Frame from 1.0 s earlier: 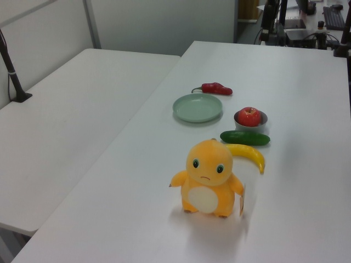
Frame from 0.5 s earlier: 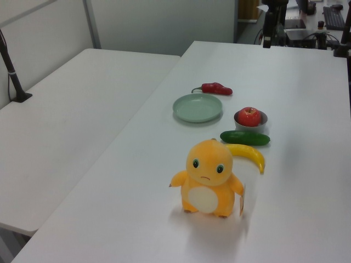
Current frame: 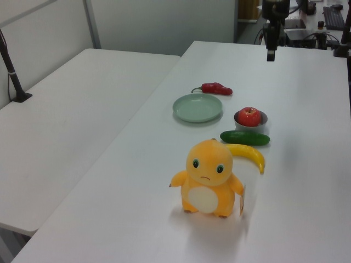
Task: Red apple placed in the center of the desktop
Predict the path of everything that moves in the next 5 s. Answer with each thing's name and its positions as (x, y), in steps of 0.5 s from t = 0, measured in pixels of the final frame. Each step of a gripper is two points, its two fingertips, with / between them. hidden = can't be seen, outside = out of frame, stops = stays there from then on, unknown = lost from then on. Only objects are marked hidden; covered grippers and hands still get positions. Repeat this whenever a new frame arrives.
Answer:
red apple: (250, 117) (250, 117) (250, 117) (250, 117) (250, 117) (250, 117) (251, 106) (252, 83) (256, 67) (259, 65) (257, 79)
gripper: (273, 51)/(270, 61) (272, 76)/(270, 87) (260, 96)/(257, 109) (254, 104)/(250, 117) (252, 107)/(250, 121) (251, 110)/(249, 122) (253, 105)/(251, 116) (255, 77)/(252, 88) (259, 61)/(256, 71) (262, 59)/(260, 68) (259, 74)/(257, 82)

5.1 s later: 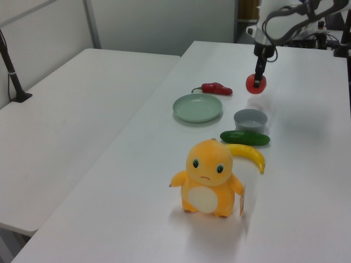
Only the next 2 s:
red apple: (256, 84) (256, 91) stops
gripper: (259, 78)/(256, 86) (259, 85)/(257, 94) (256, 70)/(252, 81) (266, 24)/(259, 30) (271, 25)/(261, 30)

